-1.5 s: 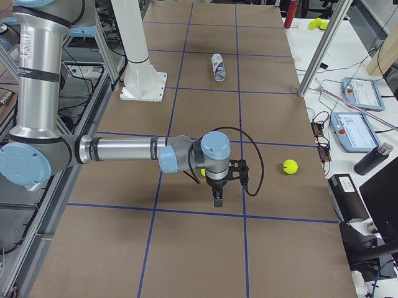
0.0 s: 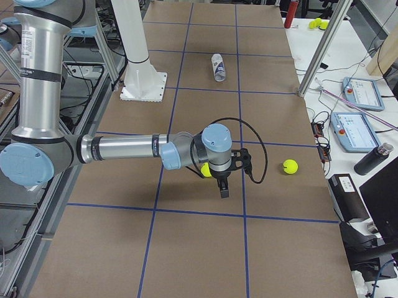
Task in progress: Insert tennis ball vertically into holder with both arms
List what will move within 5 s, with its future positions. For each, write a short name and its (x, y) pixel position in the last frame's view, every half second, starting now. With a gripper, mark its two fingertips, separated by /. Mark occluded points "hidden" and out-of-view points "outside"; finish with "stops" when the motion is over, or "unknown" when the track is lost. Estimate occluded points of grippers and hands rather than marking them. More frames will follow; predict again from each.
robot's left gripper: outside (254, 4)/(246, 7) (246, 32)/(235, 33) (232, 55)/(219, 57) (229, 68)/(215, 69) (228, 73)/(214, 73) (227, 74)/(214, 74) (225, 76)/(213, 76) stops

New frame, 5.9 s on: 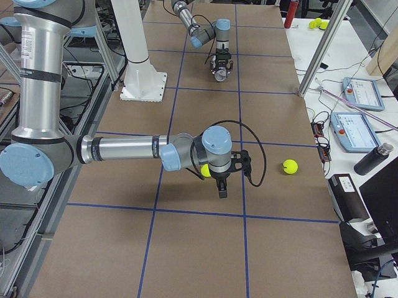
clear tennis ball can: (220, 68) (219, 66) (217, 64) (214, 65) (211, 68) (210, 71) (216, 70) (220, 70) stops
robot's left gripper: (226, 78)/(215, 78) (226, 72)/(215, 73) (224, 68)/(212, 68) (224, 64)/(211, 63) (223, 60)/(210, 58) (221, 60)/(208, 57) (229, 59)/(216, 58) stops
robot's right gripper: (220, 173)/(223, 193) (220, 172)/(223, 193) (221, 171)/(223, 192) (220, 171)/(223, 192) (221, 170)/(224, 191) (221, 169)/(224, 190) (223, 166)/(227, 186) (226, 150)/(227, 170) (220, 142)/(221, 158) (213, 150)/(214, 165) (210, 157)/(212, 173)

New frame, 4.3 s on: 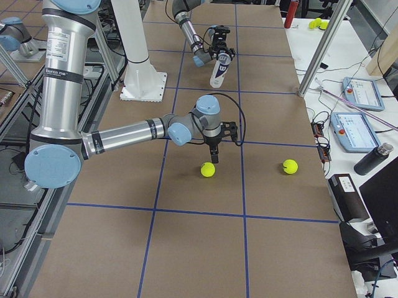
clear tennis ball can: (220, 70) (220, 70) (220, 70) (220, 70) (218, 70) (217, 71) (215, 71) (213, 73) stops
yellow tennis ball: (208, 169) (208, 169) (208, 169) (208, 168) (209, 163) (211, 158) (212, 153) (213, 147) (214, 142) stops
robot's left gripper: (231, 59)/(218, 59) (230, 59)/(218, 59) (230, 60)/(218, 59) (230, 60)/(218, 59) (230, 60)/(218, 59) (229, 60)/(217, 60) (223, 62)/(211, 61) stops
robot's right gripper: (214, 146)/(216, 162) (211, 156)/(213, 171) (209, 159)/(211, 175) (207, 159)/(209, 174) (207, 162)/(209, 175) (209, 158)/(210, 169) (212, 145)/(213, 156) (213, 136)/(214, 148) stops

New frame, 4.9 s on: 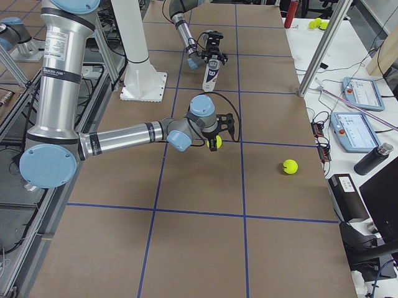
robot's left gripper: (223, 64)/(208, 62) (223, 63)/(208, 62) (224, 62)/(209, 61) (223, 62)/(208, 61) (222, 57)/(207, 54) (225, 54)/(210, 50) (224, 50)/(210, 47) (221, 52)/(208, 49) (217, 58)/(204, 56) (217, 61)/(203, 60) (215, 66)/(200, 64)

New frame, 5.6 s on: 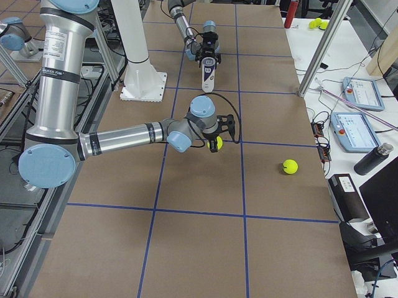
yellow tennis ball: (215, 143) (216, 141) (218, 137) (221, 103) (224, 69) (221, 52) (214, 53) (211, 53) (210, 52) (210, 52) (209, 62)
robot's right gripper: (215, 137)/(216, 149) (215, 136)/(216, 148) (218, 132)/(219, 144) (226, 112)/(227, 125) (229, 62)/(227, 75) (220, 45)/(217, 55) (213, 49)/(210, 58) stops

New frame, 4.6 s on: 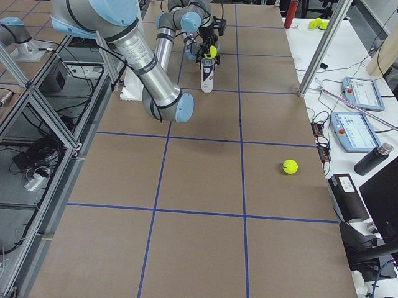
yellow tennis ball: (210, 52) (208, 65) (206, 79) (205, 86) hidden hidden (204, 85) stops
robot's right gripper: (211, 49)/(209, 57) (212, 48)/(208, 58) (212, 46)/(208, 57) (218, 45)/(215, 57) (239, 70)/(240, 82) (270, 123)/(276, 138) (286, 150)/(292, 166) (296, 153)/(300, 167) (293, 159)/(295, 174) stops

